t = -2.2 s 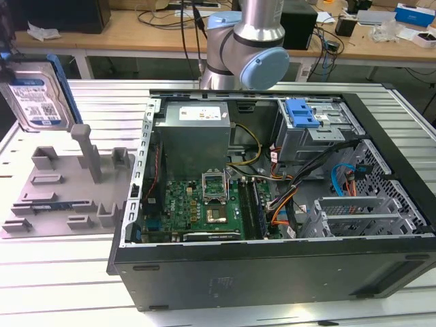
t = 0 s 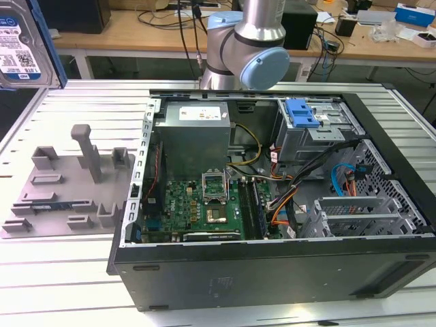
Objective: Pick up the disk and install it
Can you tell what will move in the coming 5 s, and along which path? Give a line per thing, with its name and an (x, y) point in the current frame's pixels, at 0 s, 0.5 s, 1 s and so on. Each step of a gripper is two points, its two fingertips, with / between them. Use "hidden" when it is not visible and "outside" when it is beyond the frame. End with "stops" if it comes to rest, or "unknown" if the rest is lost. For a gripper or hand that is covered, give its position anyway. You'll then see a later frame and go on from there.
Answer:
hard disk in blue caddy: (21, 46) (26, 46) (31, 47) (36, 48) (41, 49) (52, 52) (63, 56) (76, 60) (88, 65) (98, 69) (106, 74)
gripper: outside outside outside outside (7, 18)/outside (19, 22)/(10, 30) (31, 24)/(23, 33) (43, 27)/(36, 36) (61, 32)/(54, 41) (71, 37)/(65, 47) (79, 42)/(74, 52)

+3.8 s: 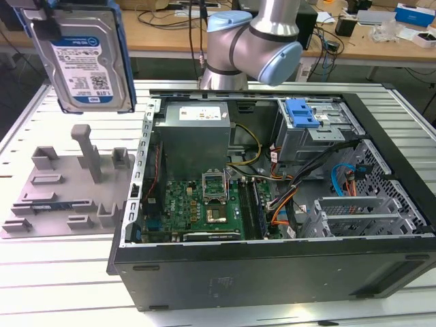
hard disk in blue caddy: (84, 63) (94, 68) (103, 72) (111, 78) (120, 84) (132, 90) (148, 94) (164, 98) (180, 103) (196, 107) (213, 113)
gripper: (55, 30)/(49, 39) (67, 35)/(61, 45) (76, 40)/(70, 50) (84, 45)/(78, 56) (91, 51)/(86, 63) (104, 56)/(100, 68) (120, 60)/(116, 72) (138, 64)/(136, 77) (157, 69)/(156, 83) (171, 75)/(171, 89) (183, 82)/(183, 97)

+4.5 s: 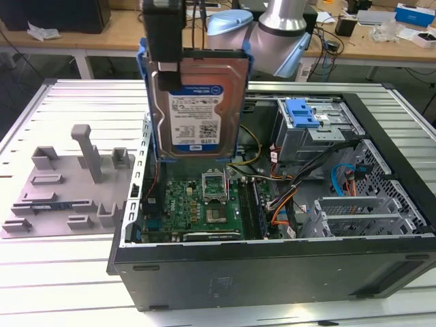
hard disk in blue caddy: (196, 107) (213, 113) (230, 118) (247, 124) (264, 128) (277, 131) stops
gripper: (171, 75)/(171, 89) (183, 82)/(183, 97) (202, 88)/(203, 103) (222, 93)/(225, 108) (246, 98)/(251, 113) (251, 99)/(256, 114) stops

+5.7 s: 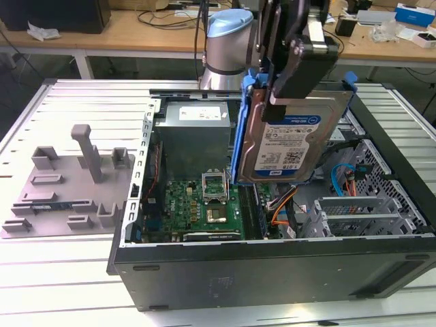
hard disk in blue caddy: (290, 136) (309, 139) (327, 143) (346, 146) (363, 148) (379, 150) (383, 150) (387, 151) (390, 152) (394, 152) (395, 153)
gripper: (264, 102)/(269, 118) (279, 106)/(285, 122) (302, 110)/(310, 126) (322, 113)/(332, 130) (345, 116)/(356, 133) (362, 117)/(374, 134) (380, 118)/(393, 135) (382, 118)/(395, 135) stops

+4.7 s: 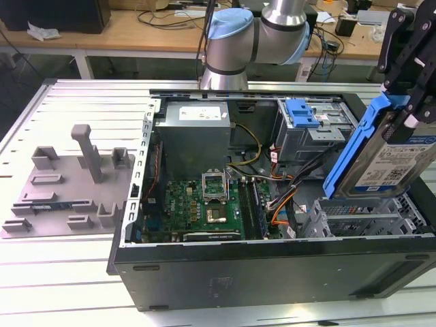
hard disk in blue caddy: (395, 153) (395, 154) (395, 155) (395, 157) (394, 158) (393, 161) (391, 163) (390, 165) (387, 170) (385, 173) (383, 176)
gripper: (381, 120)/(393, 137) (381, 122)/(394, 139) (381, 124)/(393, 141) (380, 125)/(393, 142) (380, 126)/(392, 144) (379, 129)/(391, 146) (378, 131)/(390, 148) (377, 134)/(388, 151) (374, 139)/(385, 156) (371, 143)/(382, 161) (369, 147)/(380, 164)

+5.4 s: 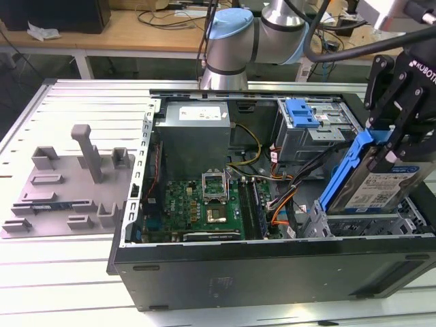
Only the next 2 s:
hard disk in blue caddy: (381, 179) (374, 188) (367, 198) (359, 207) (352, 216)
gripper: (367, 151)/(377, 168) (364, 156)/(374, 173) (361, 162)/(370, 179) (359, 166)/(368, 183) (357, 165)/(369, 187)

